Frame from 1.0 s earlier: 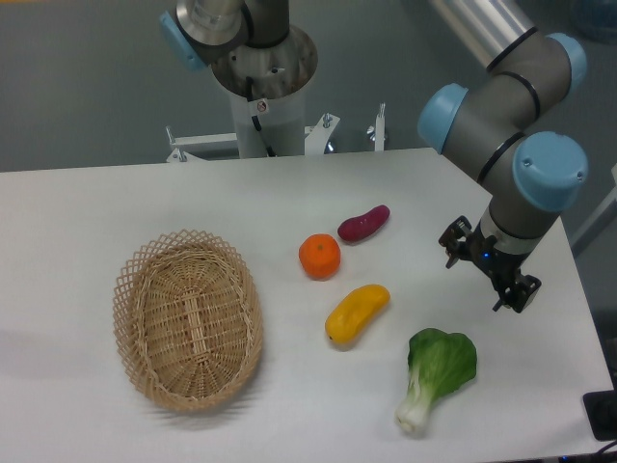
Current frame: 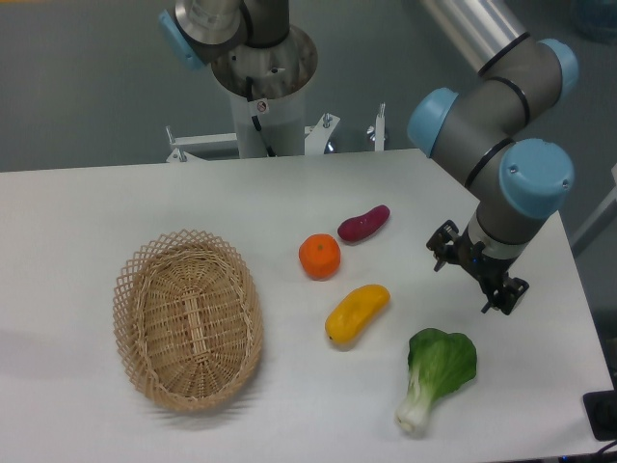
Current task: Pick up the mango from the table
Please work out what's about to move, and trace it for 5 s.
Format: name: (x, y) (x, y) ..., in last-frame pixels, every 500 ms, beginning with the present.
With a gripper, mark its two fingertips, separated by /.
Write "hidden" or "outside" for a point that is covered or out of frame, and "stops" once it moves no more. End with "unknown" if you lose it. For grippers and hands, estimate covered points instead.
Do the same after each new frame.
yellow mango: (357, 313) (357, 313) (357, 313) (357, 313) (357, 313) (357, 313) (357, 313) (357, 313) (362, 314) (370, 310) (400, 304)
gripper: (486, 307)/(443, 269) (465, 301)/(423, 264) (440, 311)/(394, 279) (400, 324)/(357, 292) (390, 323)/(348, 293) (383, 323)/(342, 293) (376, 336)/(335, 307) (365, 331)/(339, 312) (363, 328)/(348, 318) (370, 325)/(354, 315) (399, 318)/(381, 308)

